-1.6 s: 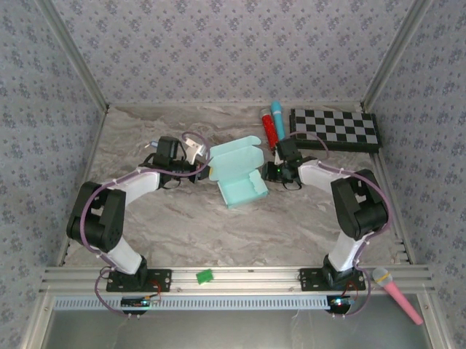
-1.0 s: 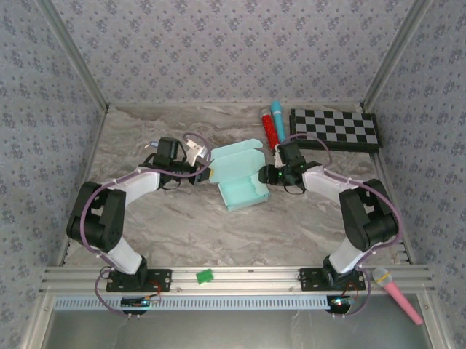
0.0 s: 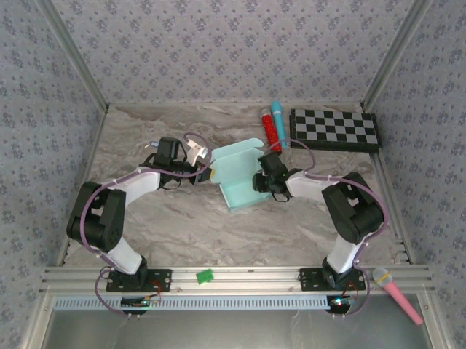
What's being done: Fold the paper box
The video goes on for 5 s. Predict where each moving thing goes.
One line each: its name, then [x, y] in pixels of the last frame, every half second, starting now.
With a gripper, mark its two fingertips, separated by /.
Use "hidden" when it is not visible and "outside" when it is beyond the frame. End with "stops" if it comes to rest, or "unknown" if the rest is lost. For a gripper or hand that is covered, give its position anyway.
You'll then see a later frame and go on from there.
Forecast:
robot's right gripper: [258, 183]/[265, 182] [260, 181]/[266, 182] [260, 182]/[264, 182] [261, 182]/[264, 182] [261, 182]/[263, 182] [260, 182]/[268, 181] [258, 182]/[269, 181] [262, 189]/[271, 188] [265, 190]/[271, 189] stops

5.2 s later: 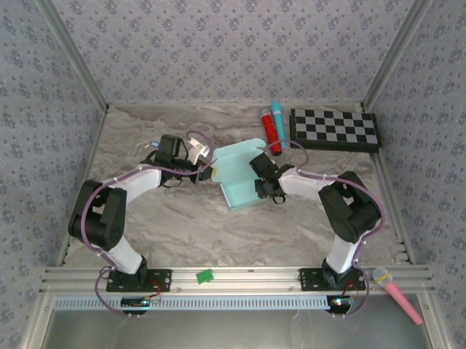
robot's left gripper: [214, 171]/[214, 171] [213, 168]/[216, 171] [208, 162]/[216, 168] [180, 150]/[197, 157] [139, 145]/[158, 141] [138, 140]/[149, 137] [145, 133]/[152, 131] [147, 140]/[154, 139] [150, 141]/[151, 141] [149, 143]/[149, 143] [146, 145]/[147, 145]
robot's right gripper: [264, 191]/[271, 190] [261, 191]/[272, 190] [255, 190]/[267, 189] [249, 188]/[261, 187] [266, 178]/[279, 178] [285, 179]/[298, 181] [285, 180]/[298, 182] [284, 181]/[297, 183] [284, 182]/[296, 184] [283, 183]/[295, 184] [280, 188]/[290, 190]

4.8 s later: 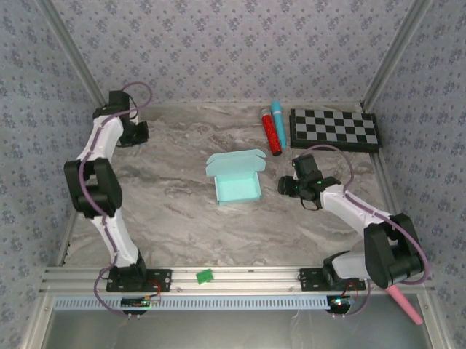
key with blue tag: hidden hidden [209, 172] [227, 185] hidden hidden hidden hidden hidden [233, 193] [233, 193]
robot's left gripper: [143, 141]/[143, 141] [167, 153]/[167, 153] [206, 165]/[206, 165] [226, 180]/[226, 180] [228, 183]/[228, 183] [229, 185]/[230, 185] [227, 184]/[227, 184] [226, 188]/[227, 188] [230, 185]/[234, 188] [224, 174]/[234, 179] [185, 170]/[202, 174]
robot's right gripper: [283, 186]/[295, 188] [273, 191]/[281, 192] [267, 192]/[272, 193] [263, 191]/[268, 192] [262, 191]/[267, 192] [262, 191]/[267, 192] [262, 191]/[267, 192] [262, 191]/[267, 192] [261, 192]/[266, 192] [264, 191]/[270, 191] [272, 180]/[283, 179]

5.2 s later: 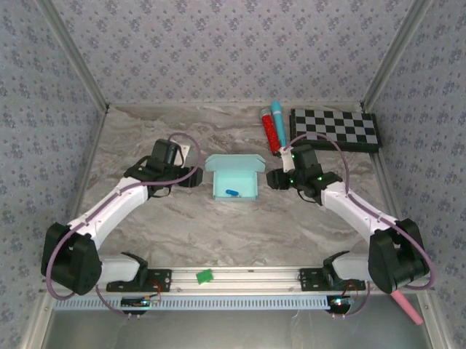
key with blue tag: [233, 193] [233, 193] [233, 193] [233, 193] [234, 195] [234, 196] [235, 196] [236, 196] [237, 192] [236, 185] [237, 184]
robot's left gripper: [181, 172]/[199, 174] [193, 162]/[207, 168] [201, 165]/[211, 170] [206, 163]/[212, 165] [208, 164]/[213, 165] [208, 162]/[214, 165] [208, 162]/[214, 165] [210, 163]/[213, 165] [212, 166]/[215, 168] [213, 163]/[214, 163] [213, 160]/[213, 161]
robot's right gripper: [269, 177]/[280, 174] [264, 171]/[273, 165] [259, 169]/[268, 164] [259, 168]/[265, 164] [257, 168]/[261, 166] [258, 167]/[264, 163] [260, 170]/[267, 166] [263, 168]/[265, 167] [263, 167]/[264, 166] [262, 165]/[262, 164] [261, 160]/[261, 160]

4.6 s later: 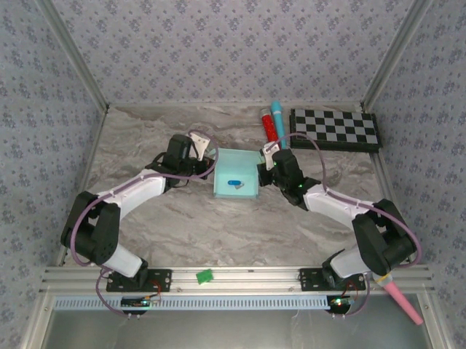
robot's left gripper: [213, 162]/[213, 162] [212, 161]/[213, 161] [213, 160]/[214, 160] [214, 161]/[216, 162] [213, 161]/[218, 162] [215, 162]/[218, 163] [217, 163]/[220, 163] [219, 165]/[222, 165] [219, 168]/[221, 169] [218, 173]/[221, 173] [215, 183]/[219, 183]
robot's right gripper: [261, 164]/[261, 164] [260, 161]/[260, 161] [260, 157]/[260, 157] [260, 159]/[260, 159] [260, 160]/[261, 160] [260, 160]/[261, 160] [260, 161]/[261, 161] [261, 163]/[261, 163] [261, 166]/[261, 166] [260, 171]/[260, 171] [259, 175]/[259, 175]

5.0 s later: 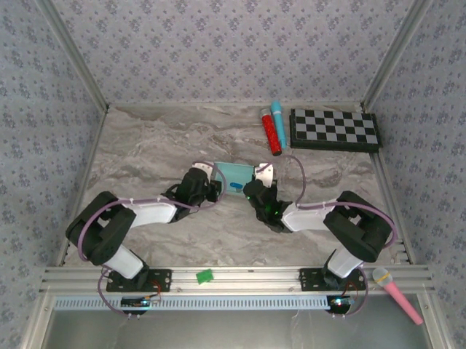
robot's left gripper: [215, 183]/[219, 183] [209, 179]/[216, 180] [195, 179]/[208, 183] [206, 171]/[218, 177] [200, 167]/[213, 173] [206, 169]/[215, 174] [209, 169]/[213, 171] [209, 167]/[213, 168] [210, 170]/[215, 171] stops

